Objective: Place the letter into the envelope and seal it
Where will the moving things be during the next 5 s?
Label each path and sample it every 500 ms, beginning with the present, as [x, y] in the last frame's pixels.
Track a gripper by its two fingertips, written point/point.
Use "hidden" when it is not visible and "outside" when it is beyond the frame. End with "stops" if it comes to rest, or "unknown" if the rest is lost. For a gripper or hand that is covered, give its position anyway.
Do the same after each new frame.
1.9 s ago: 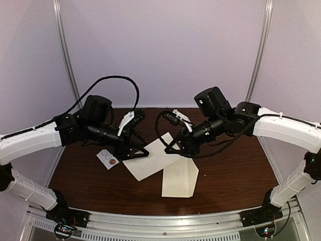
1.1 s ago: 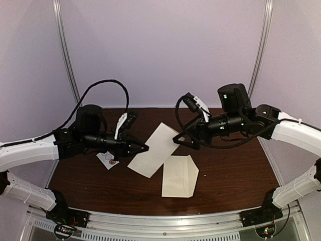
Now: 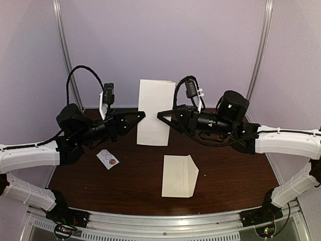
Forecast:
folded white letter: [155, 112] [162, 111] [178, 122] [195, 150] [197, 165] [197, 170] [197, 174] [196, 176] stops
robot's left gripper: [144, 113]/[144, 113] [144, 112]/[144, 113] [143, 125]/[150, 126] [154, 162]/[161, 161] [157, 170]/[164, 169] [159, 176]/[166, 175] [161, 178]/[168, 177] [163, 179]/[169, 178] stops
robot's right gripper: [158, 115]/[159, 113] [157, 113]/[157, 113] [179, 113]/[179, 113] [200, 153]/[200, 153] [198, 163]/[198, 163] [199, 167]/[199, 167] [199, 171]/[199, 171] [199, 175]/[199, 175] [198, 176]/[198, 176] stops

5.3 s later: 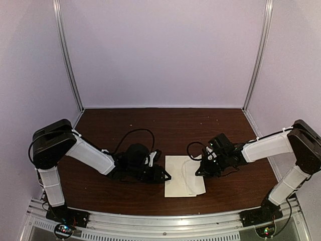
folded white letter: [195, 175] [194, 174] [191, 174] [189, 173] [188, 172] [185, 171] [186, 172] [185, 175] [183, 177] [187, 165] [198, 149]
cream envelope: [182, 176] [182, 175] [183, 175] [183, 174] [181, 173] [176, 176] [176, 177] [176, 179] [176, 180] [175, 173] [176, 170]
robot's left gripper: [165, 179]/[171, 178] [165, 179]/[171, 178] [166, 179]/[171, 178] [166, 179]/[171, 178] [164, 177]/[171, 176] [160, 166]/[173, 166] [152, 173]/[165, 173] [155, 173]/[168, 173] [157, 173]/[169, 172] [153, 162]/[166, 162] [152, 165]/[166, 165]
robot's right gripper: [196, 174]/[196, 174] [194, 174]/[194, 174] [190, 175]/[190, 175] [188, 174]/[188, 175] [184, 174]/[184, 174] [184, 170]/[184, 170] [186, 171]/[186, 171] [184, 177]/[184, 177] [182, 177]/[182, 177] [186, 159]/[186, 159] [200, 146]/[200, 146]

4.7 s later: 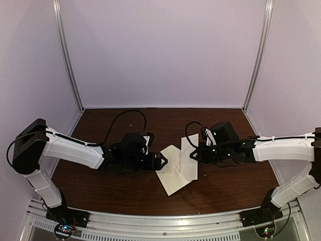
folded white letter: [190, 158] [205, 142] [198, 150] [194, 157] [194, 162] [192, 158] [190, 159] [188, 163] [187, 164] stops
robot's left gripper: [154, 161]/[167, 161] [153, 166]/[167, 165] [155, 170]/[167, 169] [155, 172]/[167, 171] [157, 171]/[169, 169] stops
robot's right gripper: [190, 156]/[190, 156] [205, 141]/[205, 141] [198, 150]/[198, 150] [195, 156]/[195, 156] [192, 161]/[192, 161] [192, 152]/[192, 152] [190, 159]/[190, 159] [188, 159]/[188, 159] [187, 163]/[187, 163] [185, 164]/[185, 164] [183, 164]/[183, 164]

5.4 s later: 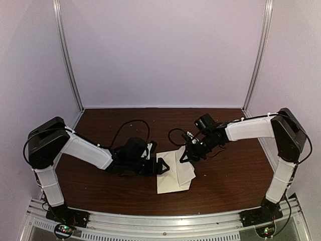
folded white letter: [185, 165] [185, 169] [184, 170] [183, 170] [183, 171] [183, 171] [183, 171] [180, 171] [176, 171] stops
robot's left gripper: [157, 169]/[169, 168] [157, 169]/[169, 168] [157, 169]/[169, 168] [156, 169]/[169, 168] [154, 170]/[166, 169] [155, 174]/[164, 174] [155, 175]/[163, 175] [157, 176]/[163, 176] [157, 176]/[164, 176] [152, 168]/[159, 167] [155, 163]/[162, 162]
robot's right gripper: [181, 162]/[181, 162] [180, 166]/[180, 166] [179, 171]/[179, 171] [177, 167]/[185, 168] [186, 165]/[191, 166] [187, 174]/[190, 175] [187, 177]/[190, 177] [186, 178]/[186, 178] [180, 178]/[180, 178] [182, 164]/[187, 165] [180, 163]/[184, 164]

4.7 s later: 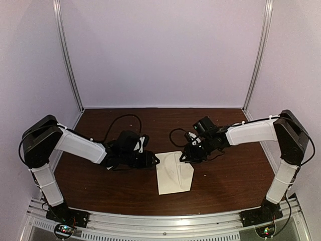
robot's left gripper: [152, 163]/[159, 162] [155, 164]/[162, 163] [157, 163]/[163, 163] [156, 163]/[163, 162] [156, 169]/[163, 169] [155, 176]/[162, 176] [156, 176]/[163, 176] [156, 175]/[163, 175] [154, 173]/[163, 173] [122, 141]/[134, 139] [103, 152]/[115, 150]
robot's right gripper: [180, 160]/[185, 161] [179, 162]/[182, 163] [177, 162]/[177, 162] [176, 162]/[178, 162] [182, 172]/[184, 173] [179, 178]/[180, 178] [178, 179]/[179, 179] [176, 179]/[177, 180] [175, 178]/[179, 179] [184, 155]/[193, 158] [185, 153]/[195, 156]

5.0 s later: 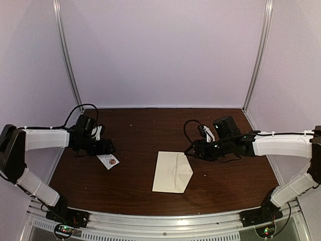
white sticker sheet with round seal: [108, 159] [109, 159] [119, 159] [136, 161] [138, 161] hidden hidden hidden [138, 161] stops
robot's left gripper: [103, 152]/[115, 150] [104, 156]/[116, 155] [116, 157]/[127, 156] [134, 162]/[143, 165] [156, 156]/[163, 159] [170, 174]/[174, 175] [170, 174]/[173, 175] [170, 174]/[174, 175] [159, 162]/[165, 165] [122, 151]/[133, 151] [123, 161]/[132, 161]
robot's right gripper: [185, 153]/[195, 156] [189, 153]/[199, 156] [189, 157]/[199, 160] [190, 157]/[199, 161] [186, 158]/[194, 161] [181, 157]/[188, 160] [181, 156]/[187, 159] [174, 158]/[180, 162] [176, 147]/[182, 151] [171, 140]/[179, 143] [155, 153]/[164, 154]

